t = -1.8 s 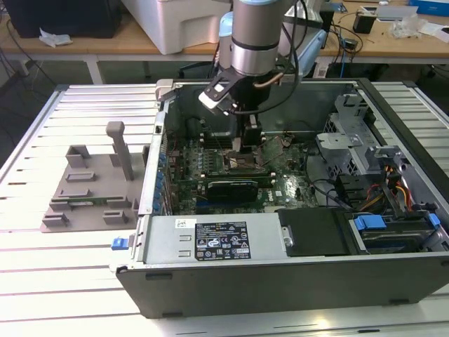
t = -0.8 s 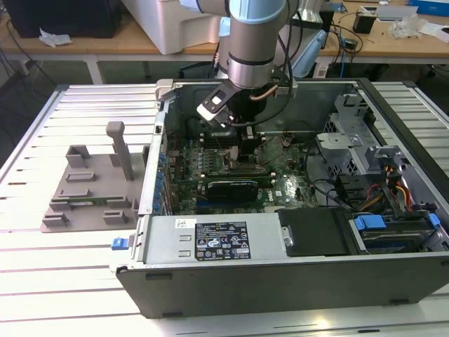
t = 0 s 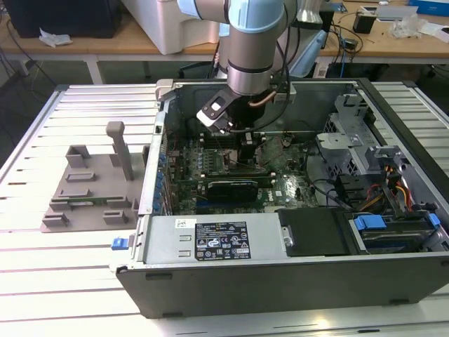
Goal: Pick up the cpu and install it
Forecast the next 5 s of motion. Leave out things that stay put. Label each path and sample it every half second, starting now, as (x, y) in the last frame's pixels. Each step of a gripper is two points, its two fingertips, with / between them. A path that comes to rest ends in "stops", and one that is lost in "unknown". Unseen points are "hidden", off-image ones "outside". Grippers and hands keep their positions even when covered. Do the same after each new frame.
gripper: (241, 164)/(238, 150) (241, 165)/(238, 151) (241, 165)/(238, 151) (241, 165)/(238, 151) (242, 165)/(238, 148) (241, 157)/(239, 148) (239, 157)/(239, 157) (239, 159)/(239, 159) (243, 158)/(243, 158) (243, 155)/(243, 155) (240, 153)/(240, 153)

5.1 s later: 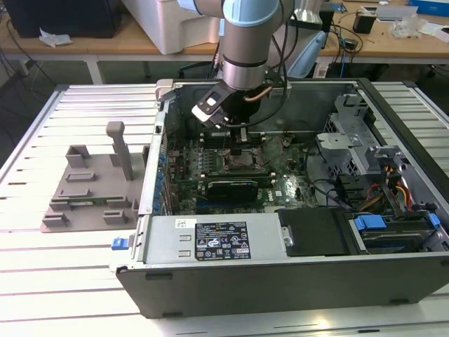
gripper: (237, 153)/(237, 153) (230, 153)/(230, 153) (226, 153)/(226, 153) (225, 153)/(225, 153) (233, 152)/(233, 152) (238, 141)/(238, 140) (239, 132)/(239, 132) (240, 122)/(239, 122) (240, 122)/(239, 122) (250, 122)/(250, 122) (265, 122)/(265, 122)

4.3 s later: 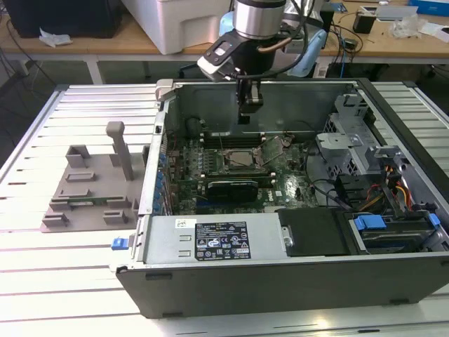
metal socket cover frame: (269, 150) (269, 150) (269, 150) (269, 150) (269, 150) (269, 150) (269, 150) (267, 149) (262, 148) (257, 148) (253, 149)
gripper: (240, 122)/(240, 122) (259, 122)/(259, 122) (278, 125)/(278, 125) (290, 130)/(290, 130) (290, 134)/(290, 134) (289, 139)/(289, 139) (287, 143)/(287, 143) (281, 144)/(281, 144) (273, 144)/(273, 144) (266, 144)/(266, 144) (259, 144)/(259, 144)

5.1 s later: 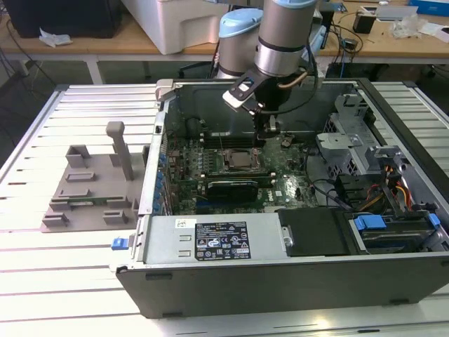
metal socket cover frame: (253, 150) (249, 153) (245, 156) (241, 159) stops
gripper: (257, 145)/(257, 144) (244, 149)/(243, 149) (228, 154)/(228, 154) (226, 157)/(226, 156) (230, 156)/(230, 156) (237, 155)/(237, 155) (244, 146)/(244, 146) (245, 136)/(245, 136) (245, 132)/(245, 132) stops

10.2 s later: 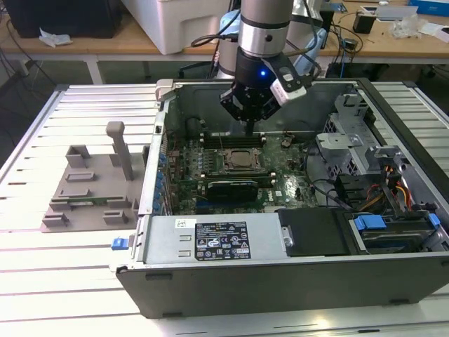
thin metal socket lever: (221, 142) (221, 142) (221, 142) (221, 142) (222, 142) (229, 143) (236, 143) stops
gripper: (248, 133)/(248, 133) (242, 133)/(242, 133) (226, 132)/(226, 132) (219, 128)/(219, 128) (210, 127)/(210, 127) (223, 129)/(223, 129) (228, 137)/(228, 137) (231, 138)/(231, 138) (236, 139)/(236, 139) (232, 139)/(232, 139) (232, 141)/(232, 141)

